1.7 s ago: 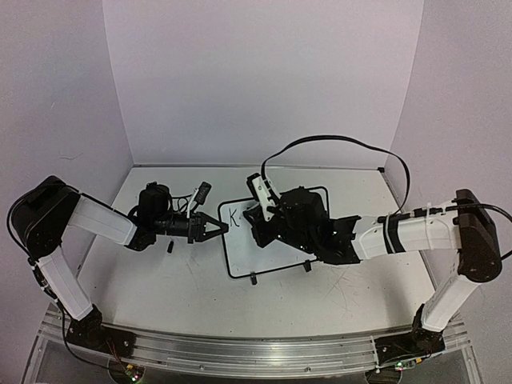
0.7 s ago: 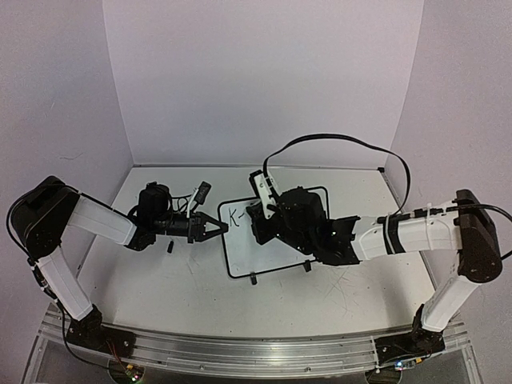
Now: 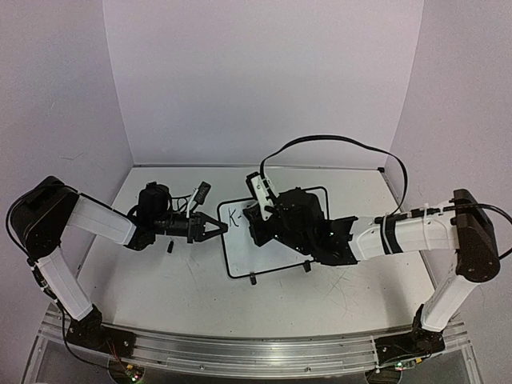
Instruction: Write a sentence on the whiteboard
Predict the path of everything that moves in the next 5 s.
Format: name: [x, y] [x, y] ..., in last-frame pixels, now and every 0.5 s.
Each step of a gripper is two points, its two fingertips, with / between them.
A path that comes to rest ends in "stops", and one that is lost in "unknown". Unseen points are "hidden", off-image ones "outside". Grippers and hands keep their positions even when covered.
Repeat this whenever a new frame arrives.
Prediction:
whiteboard marker: [249, 209] [252, 206] [254, 205] [252, 204] [249, 203] [248, 206] [248, 211] [251, 214] [256, 212] [260, 210] [261, 208]
right gripper: [243, 212]/[247, 207] [246, 210]/[250, 205] [248, 208]/[252, 203] [246, 207]/[250, 202] [243, 206]/[247, 202] [242, 210]/[246, 205] [243, 214]/[247, 209] [246, 217]/[250, 212] [250, 215]/[254, 210] [254, 213]/[258, 208] [255, 212]/[259, 207]

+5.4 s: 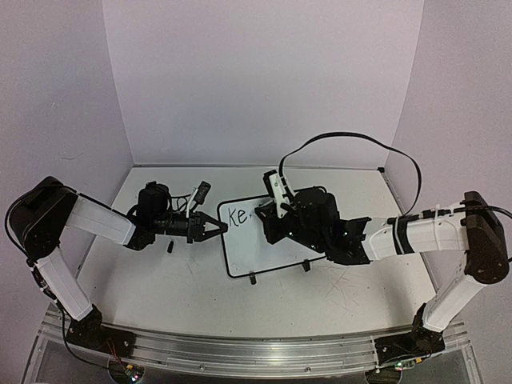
whiteboard marker: [261, 207] [263, 205] [264, 202] [263, 201] [261, 202] [261, 206] [262, 210] [265, 210] [271, 200] stops
right gripper: [255, 210]/[259, 206] [257, 208]/[261, 204] [258, 206]/[262, 201] [257, 204]/[261, 199] [255, 206]/[259, 201] [255, 210]/[259, 205] [256, 214]/[260, 209] [259, 213]/[263, 208] [266, 203]/[270, 199] stops

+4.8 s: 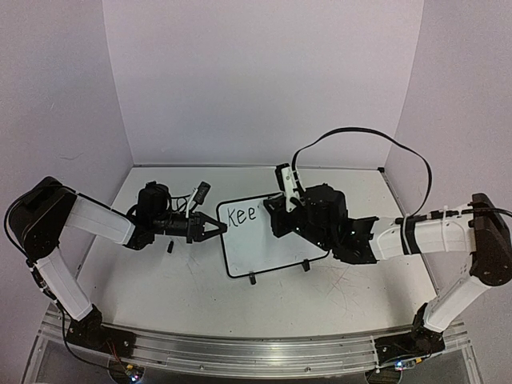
whiteboard marker: [270, 200] [269, 201] [268, 201] [268, 205] [269, 214] [271, 211] [270, 202] [270, 200] [271, 199] [273, 201] [274, 203]
right gripper: [264, 203]/[268, 198] [263, 204]/[267, 199] [262, 204]/[266, 200] [263, 208]/[267, 203] [264, 218]/[268, 213] [265, 214]/[269, 209] [264, 206]/[268, 201] [264, 203]/[268, 198] [265, 203]/[269, 198] [267, 204]/[271, 199] [268, 206]/[272, 201]

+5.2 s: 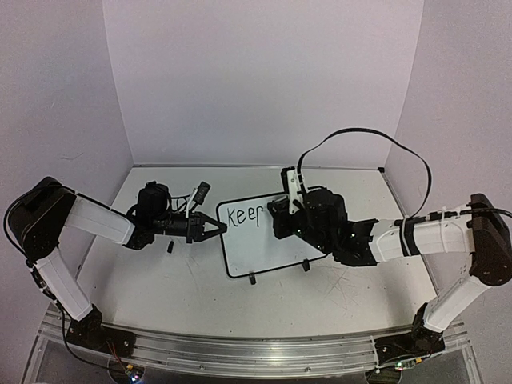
whiteboard marker: [274, 203] [268, 208] [281, 202] [289, 196] [290, 199] [294, 200] [300, 199] [291, 200] [293, 201] [291, 199] [286, 201]
right gripper: [268, 206]/[272, 202] [263, 212]/[267, 207] [276, 205]/[280, 200] [284, 200]/[288, 195] [285, 202]/[289, 197] [289, 202]/[293, 198] [295, 201]/[299, 196] [285, 203]/[289, 198] [287, 204]/[291, 199] [285, 202]/[289, 197] [281, 204]/[285, 199]

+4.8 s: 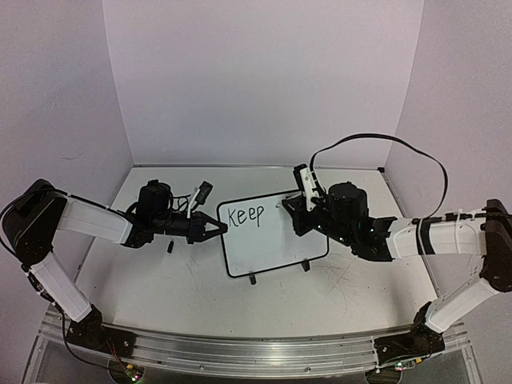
right gripper: [282, 202]/[286, 197] [278, 207]/[282, 202] [278, 209]/[282, 204] [279, 210]/[283, 205] [287, 204]/[291, 200] [291, 201]/[295, 196] [289, 198]/[293, 193] [287, 196]/[291, 191] [287, 199]/[291, 194] [287, 207]/[291, 202] [287, 211]/[291, 206]

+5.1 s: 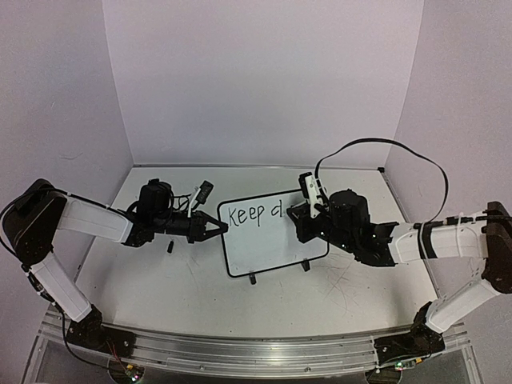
whiteboard marker: [293, 208] [294, 203] [295, 197] [296, 197] [298, 203] [298, 206] [298, 206] [298, 206] [302, 199] stops
right gripper: [287, 211]/[291, 206] [288, 206]/[292, 201] [289, 199]/[293, 194] [291, 199]/[295, 195] [292, 205]/[296, 200] [293, 208]/[297, 203] [293, 208]/[297, 203] [293, 208]/[297, 203] [297, 201]/[301, 197] stops

